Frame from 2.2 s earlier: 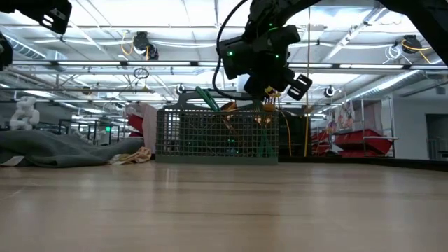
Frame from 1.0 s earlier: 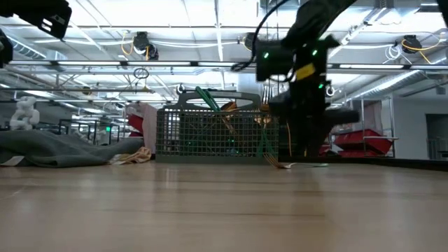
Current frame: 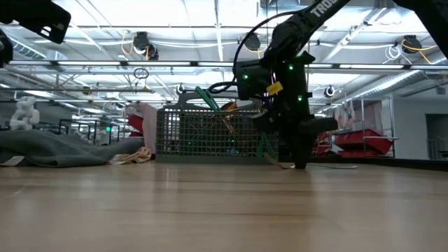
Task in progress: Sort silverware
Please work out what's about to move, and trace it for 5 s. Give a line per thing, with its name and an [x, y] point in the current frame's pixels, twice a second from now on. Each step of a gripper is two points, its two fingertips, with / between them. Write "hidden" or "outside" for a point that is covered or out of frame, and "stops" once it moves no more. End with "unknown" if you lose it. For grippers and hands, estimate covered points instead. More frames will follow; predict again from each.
gold fork with green handle: [309, 165] [226, 76] [245, 42] [269, 74] [267, 109] [265, 118] [262, 122] stops
robot's left gripper: [66, 8]/[61, 4] [67, 8]/[61, 4] [67, 9]/[61, 5] [74, 10]/[69, 7] [75, 11]/[71, 8] [75, 11]/[71, 8] [83, 13]/[80, 10] outside outside outside [75, 35]/[71, 33]
robot's right gripper: [299, 179]/[299, 179] [205, 75]/[205, 75] [234, 27]/[234, 27] [266, 51]/[266, 51] [269, 93]/[269, 93] [266, 109]/[269, 110] [266, 79]/[272, 82] [326, 14]/[322, 23] [363, 8]/[356, 19] [351, 37]/[344, 48] [351, 48]/[343, 56]

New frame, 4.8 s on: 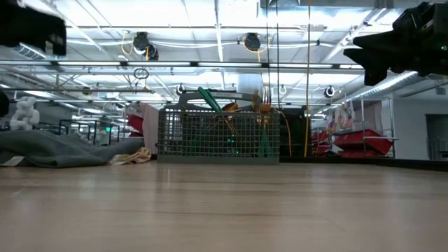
robot's left gripper: [56, 2]/outside [76, 35]/[72, 33] stops
robot's right gripper: [352, 41]/[344, 50] [350, 62]/[343, 69] [349, 65]/[342, 71] stops

